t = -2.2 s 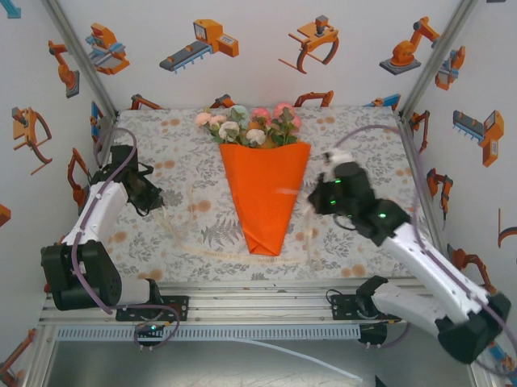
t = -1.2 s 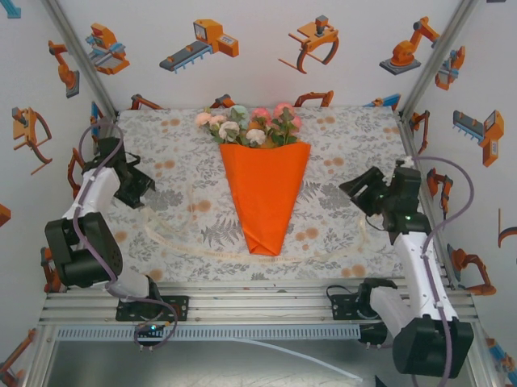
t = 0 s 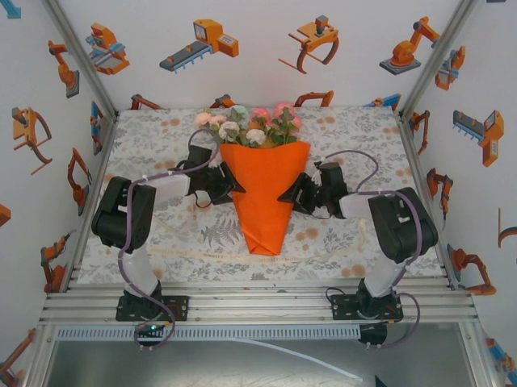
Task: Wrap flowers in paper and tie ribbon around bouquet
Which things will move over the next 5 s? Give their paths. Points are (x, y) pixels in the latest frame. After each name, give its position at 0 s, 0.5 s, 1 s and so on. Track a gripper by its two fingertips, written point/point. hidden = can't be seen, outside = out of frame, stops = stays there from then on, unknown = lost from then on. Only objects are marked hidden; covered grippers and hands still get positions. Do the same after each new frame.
orange-wrapped flower bouquet: (261, 172) (261, 172) (263, 179) (265, 185) stops
robot's left gripper: (229, 190)/(239, 182) (234, 195)/(237, 192) (238, 194)/(238, 194) (233, 213)/(242, 205) (223, 212)/(238, 199) (146, 199)/(164, 184) (135, 223)/(155, 209) (136, 241)/(150, 228) (143, 237)/(145, 234) (123, 222)/(130, 214) (118, 218)/(130, 207)
robot's right gripper: (285, 190)/(294, 197) (288, 193)/(292, 196) (290, 191)/(291, 193) (289, 205)/(300, 213) (296, 196)/(311, 204) (365, 201)/(382, 213) (364, 203)/(364, 203) (369, 180)/(369, 180) (369, 177)/(369, 177) stops

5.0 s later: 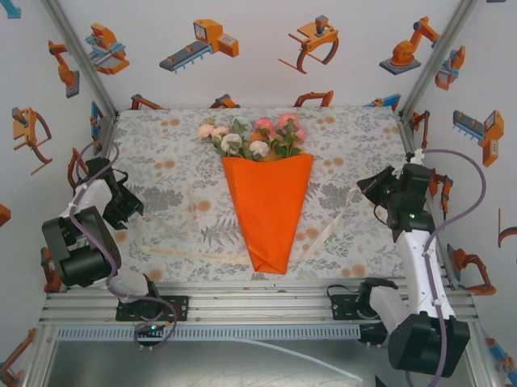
cream ribbon: (244, 259) (244, 259) (238, 232) (234, 219) (238, 211) (239, 205) (250, 200) (253, 200) (255, 199) stops
robot's left gripper: (119, 217)/(131, 207) (131, 208)/(132, 208) (125, 157)/(125, 157) (136, 151)/(136, 151) (172, 164)/(172, 164) (186, 183)/(186, 183) (260, 156)/(260, 156) (287, 158)/(302, 166) (183, 158)/(199, 153) (180, 171)/(196, 164) (178, 171)/(195, 165)
robot's right gripper: (370, 174)/(370, 174) (369, 174)/(369, 174) (382, 172)/(382, 172) (382, 149)/(382, 149) (283, 126)/(283, 126) (214, 158)/(229, 157) (298, 142)/(312, 146) (325, 157)/(339, 162) (254, 165)/(266, 155) (249, 187)/(254, 180) (248, 156)/(248, 156)

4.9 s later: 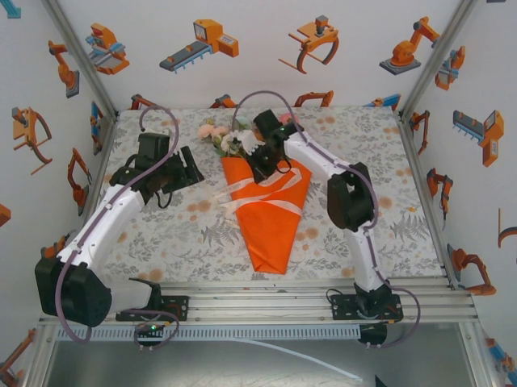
cream ribbon: (257, 197) (260, 194) (265, 198) (266, 197) (266, 195) (265, 194) (264, 194) (263, 194) (264, 194) (267, 194) (270, 199)
robot's left gripper: (179, 171)/(196, 165) (208, 168)/(221, 167) (285, 182)/(293, 194) (286, 196)/(287, 199) (292, 184)/(292, 184) (294, 181)/(294, 181) (291, 169)/(291, 169) (291, 172)/(291, 172) (294, 171)/(294, 171) (290, 170)/(290, 170) (271, 177)/(280, 181)
robot's right gripper: (249, 173)/(249, 173) (278, 109)/(278, 109) (320, 134)/(320, 134) (321, 139)/(321, 139) (294, 174)/(294, 174) (291, 179)/(298, 182) (290, 194)/(296, 196) (291, 190)/(301, 199) (298, 193)/(303, 199) (318, 193)/(318, 193) (353, 182)/(354, 182)

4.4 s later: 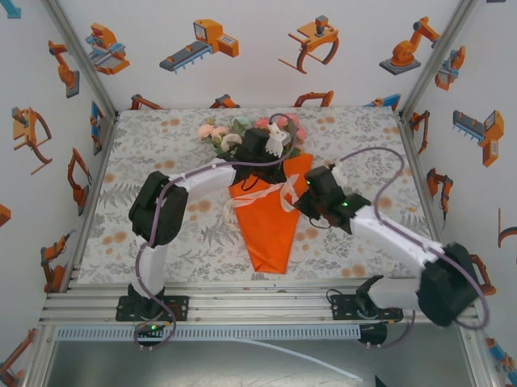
cream ribbon: (267, 193) (269, 198) (272, 203) (275, 207) (282, 207) (284, 207) (286, 206) (276, 210) (273, 220) (271, 219) (269, 219)
robot's left gripper: (290, 169)/(290, 169) (277, 179)/(283, 182) (210, 160)/(223, 156) (192, 191)/(202, 184) (201, 196)/(212, 189) (216, 199)/(222, 193) (219, 199)/(219, 199) (176, 207)/(176, 207) (164, 197)/(175, 185) (199, 182)/(216, 202) (203, 186)/(218, 210)
robot's right gripper: (305, 195)/(305, 195) (352, 183)/(352, 183) (333, 186)/(347, 190) (332, 211)/(344, 217) (350, 190)/(350, 190) (341, 182)/(341, 182) (355, 176)/(355, 176) (410, 197)/(410, 197) (378, 178)/(391, 192) (284, 217)/(299, 206) (287, 218)/(291, 214)

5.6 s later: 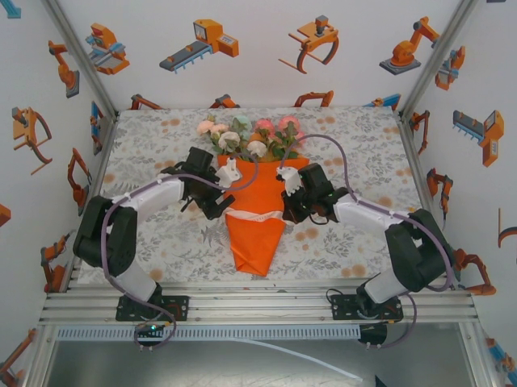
orange-wrapped flower bouquet: (258, 188) (258, 188) (255, 180) stops
cream ribbon: (266, 215) (265, 211) (271, 213) (265, 214) (259, 213) (258, 211) (257, 210) (258, 210) (254, 209) (250, 207) (247, 207)
robot's left gripper: (218, 190)/(229, 207) (219, 197)/(219, 197) (159, 200)/(159, 200) (171, 196)/(171, 196) (198, 194)/(198, 194) (177, 199)/(190, 203) (196, 191)/(208, 202) (207, 194)/(214, 202) (227, 175)/(227, 175) (237, 189)/(237, 189) (241, 187)/(241, 187)
robot's right gripper: (279, 207)/(279, 207) (288, 204)/(288, 204) (348, 212)/(348, 212) (348, 207)/(348, 207) (274, 174)/(274, 174) (251, 169)/(251, 169) (258, 168)/(258, 168) (263, 171)/(263, 171) (266, 175)/(266, 175) (249, 167)/(249, 167) (237, 156)/(245, 158)

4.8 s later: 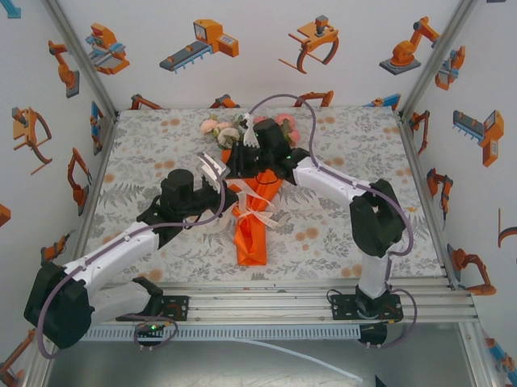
cream ribbon: (248, 206) (245, 208) (238, 209) stops
robot's left gripper: (241, 187)/(241, 187) (242, 186)/(242, 186) (242, 174)/(242, 174) (241, 171)/(241, 171) (237, 170)/(239, 172) (227, 177)/(241, 181) (197, 184)/(212, 181) (215, 190)/(223, 189) (217, 185)/(217, 185) (204, 186)/(204, 186) (202, 193)/(212, 190)
robot's right gripper: (221, 161)/(228, 162) (258, 173)/(267, 173) (249, 201)/(256, 201) (238, 194)/(244, 199) (244, 199)/(249, 205) (261, 199)/(268, 205) (250, 187)/(260, 192) (248, 190)/(258, 194) (244, 181)/(254, 185) (248, 183)/(253, 184) (249, 181)/(253, 182)

